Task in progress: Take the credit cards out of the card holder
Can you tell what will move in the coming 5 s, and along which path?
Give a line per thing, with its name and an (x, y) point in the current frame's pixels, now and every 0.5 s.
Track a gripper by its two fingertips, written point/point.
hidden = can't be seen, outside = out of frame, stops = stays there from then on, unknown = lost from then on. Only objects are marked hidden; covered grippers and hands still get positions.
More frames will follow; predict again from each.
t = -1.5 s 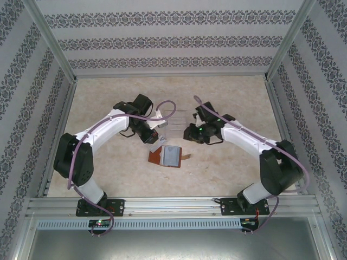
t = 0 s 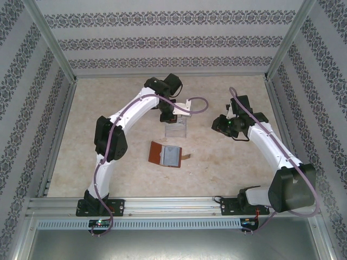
white credit card: (171, 122) (172, 124) (173, 127) (173, 129) stops
robot's left gripper: (176, 122)/(176, 122) (180, 124)/(180, 124) (177, 127)/(177, 127) (177, 130)/(177, 130) (177, 131)/(177, 131) (178, 129)/(178, 133) (180, 124)/(179, 129) (178, 123)/(177, 129) (179, 121)/(179, 125) (179, 121)/(178, 126) (179, 121)/(178, 128)

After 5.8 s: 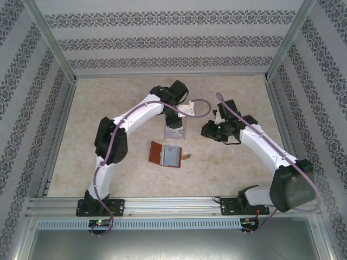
robot's left gripper: (178, 119)/(179, 126) (170, 120)/(175, 125) (164, 130)/(170, 130) (168, 138)/(173, 136) (176, 147)/(178, 145) (179, 152)/(181, 151) (178, 156)/(180, 155) (174, 157)/(177, 156) (170, 156)/(175, 156) (164, 155)/(171, 156) (161, 154)/(167, 155)
robot's right gripper: (201, 134)/(205, 136) (184, 144)/(188, 145) (176, 151)/(180, 152) (179, 155)/(183, 156) (182, 157)/(185, 158) stops

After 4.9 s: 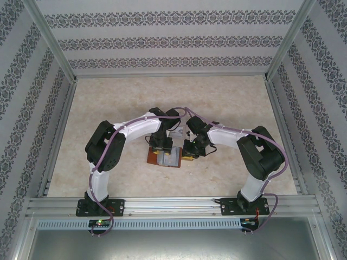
robot's left gripper: (161, 154)/(168, 155) (159, 154)/(163, 155) (157, 155)/(158, 155) (152, 157)/(155, 158) (147, 155)/(152, 156) (153, 147)/(158, 148) (163, 155)/(167, 154) (164, 154)/(168, 153) (165, 155)/(168, 154) (165, 157)/(168, 156) (164, 158)/(167, 157)
robot's right gripper: (183, 157)/(185, 158) (183, 157)/(185, 158) (183, 157)/(185, 158) (183, 157)/(185, 158) (183, 158)/(185, 158) (183, 157)/(185, 158) (182, 155)/(185, 155) (173, 156)/(181, 158) stops

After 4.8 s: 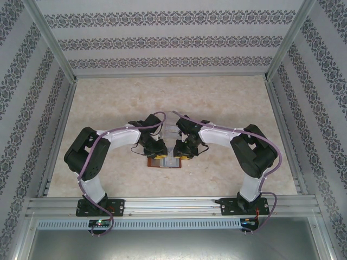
white credit card: (170, 158) (169, 158) (168, 158) (168, 158) (168, 158) (168, 158) (168, 158) (168, 158) (166, 157) (163, 157) (159, 157)
robot's left gripper: (165, 158)/(168, 157) (164, 158)/(166, 157) (162, 158)/(164, 157) (162, 154)/(165, 153) (164, 154)/(166, 152) (163, 154)/(166, 153) (163, 155)/(166, 154) (164, 155)/(166, 154) (163, 155)/(164, 155) (160, 153)/(160, 153) (157, 153)/(157, 153)

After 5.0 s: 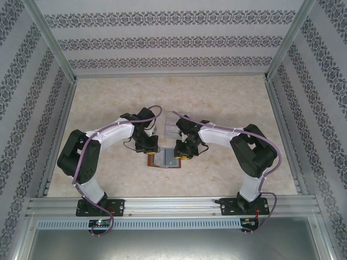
white credit card: (159, 157) (160, 157) (160, 158) (161, 157) (160, 155) (159, 152) (157, 144) (160, 134) (166, 129) (170, 126) (171, 128)
robot's left gripper: (157, 153)/(157, 153) (158, 152)/(158, 152) (160, 153)/(162, 153) (161, 153)/(162, 153) (161, 151)/(161, 151) (161, 147)/(161, 147) (160, 139)/(160, 139) (164, 133)/(164, 133) (173, 122)/(173, 122) (176, 124)/(176, 124) (176, 128)/(176, 128)
robot's right gripper: (175, 158)/(179, 159) (175, 158)/(179, 159) (175, 158)/(179, 159) (175, 158)/(179, 159) (176, 158)/(180, 159) (176, 157)/(181, 157) (180, 151)/(186, 152) (188, 145)/(193, 146) (199, 140)/(204, 142) (202, 139)/(207, 141) (203, 140)/(208, 142)

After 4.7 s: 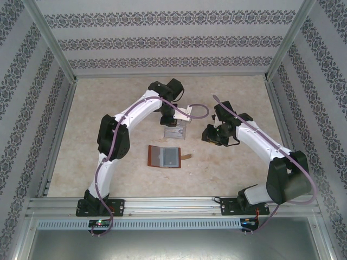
robot's left gripper: (176, 126)/(176, 126) (177, 130)/(177, 130) (176, 127)/(176, 129) (176, 125)/(176, 127) (176, 123)/(176, 124) (173, 129)/(175, 130) (173, 137)/(176, 138) (173, 141)/(176, 140) (175, 146)/(177, 145) (177, 154)/(179, 153) (178, 158)/(180, 157)
robot's right gripper: (202, 140)/(208, 141) (203, 141)/(208, 143) (203, 141)/(208, 143) (203, 142)/(208, 143) (191, 147)/(196, 148) (182, 150)/(187, 151) (180, 154)/(185, 155) (181, 155)/(185, 156) stops

